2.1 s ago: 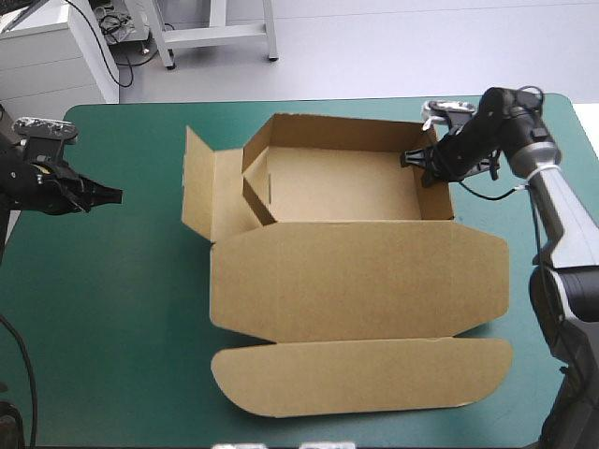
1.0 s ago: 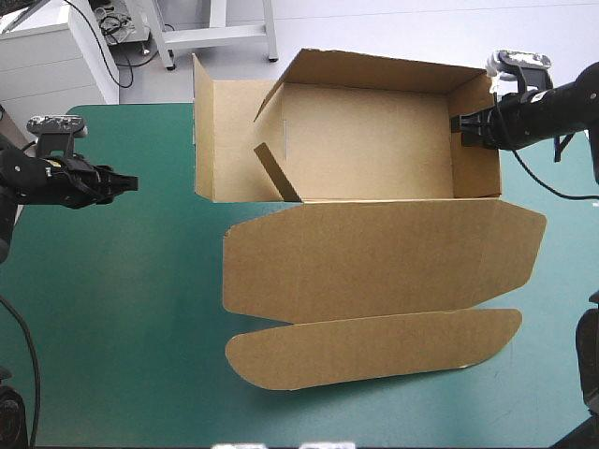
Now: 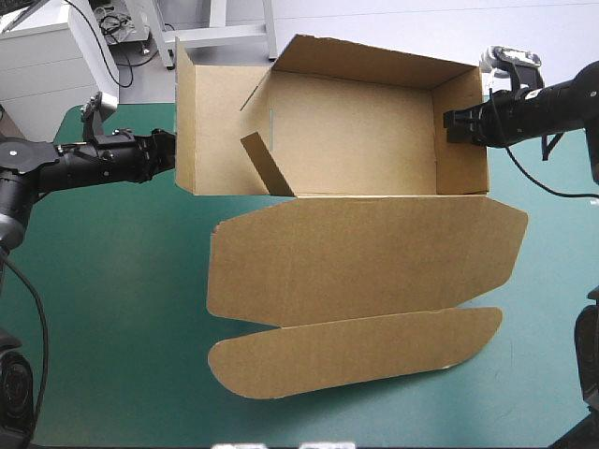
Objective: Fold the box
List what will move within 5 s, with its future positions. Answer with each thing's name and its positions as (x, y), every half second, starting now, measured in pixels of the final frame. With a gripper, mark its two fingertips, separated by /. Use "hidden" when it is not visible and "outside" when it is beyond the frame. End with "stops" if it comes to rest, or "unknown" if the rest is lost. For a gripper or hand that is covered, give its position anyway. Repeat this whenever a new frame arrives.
brown cardboard box: (345, 214) (326, 237) (309, 252) (294, 259) (278, 270) (262, 282) (242, 290) (233, 296) (242, 298) (250, 298) (257, 298)
left gripper: (204, 153)/(204, 158) (206, 153)/(206, 158) (207, 153)/(207, 158) (202, 160)/(202, 165) (190, 175)/(190, 180) (179, 189)/(178, 196) (162, 202)/(161, 208) (153, 209)/(150, 215) (156, 211)/(151, 214) (162, 210)/(156, 212) (170, 208)/(163, 209)
right gripper: (447, 137)/(455, 137) (409, 145)/(417, 145) (381, 151)/(388, 151) (364, 156)/(371, 156) (344, 167)/(352, 166) (325, 178)/(332, 177) (307, 188)/(314, 187) (300, 195)/(308, 194) (311, 198)/(319, 197) (322, 199)/(329, 198) (332, 199)/(339, 198)

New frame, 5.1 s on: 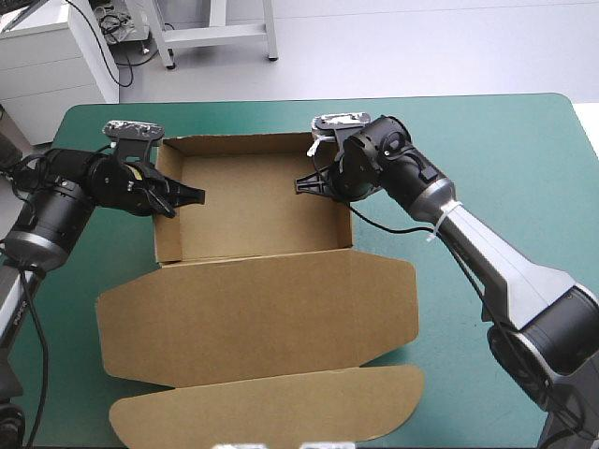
brown cardboard box: (258, 298) (281, 300) (302, 302) (305, 309) (301, 315) stops
left gripper: (171, 208)/(164, 209) (200, 207)/(192, 208) (228, 207)/(220, 207) (234, 217)/(226, 216) (249, 232)/(220, 225) (247, 205)/(219, 198) (232, 158)/(204, 156) (160, 142)/(125, 142) (106, 214)/(62, 210) (109, 315)/(66, 302) (115, 364)/(71, 347)
right gripper: (333, 199)/(341, 198) (354, 203)/(361, 202) (373, 206)/(381, 206) (373, 215)/(382, 215) (369, 213)/(397, 213) (368, 199)/(397, 199) (380, 168)/(412, 167) (387, 168)/(419, 167) (381, 194)/(412, 194) (373, 209)/(398, 211) (375, 227)/(389, 227)

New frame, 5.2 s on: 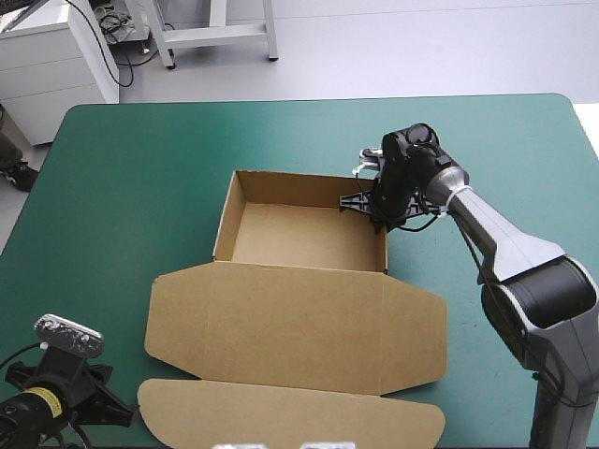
brown cardboard box: (296, 317) (307, 319) (417, 265) (507, 272) (512, 276) stops
right gripper: (376, 232)/(386, 232) (384, 231)/(391, 231) (504, 196)/(512, 198) outside outside outside outside outside (558, 310)/(589, 307) (520, 372)/(567, 364) (502, 397)/(548, 388)

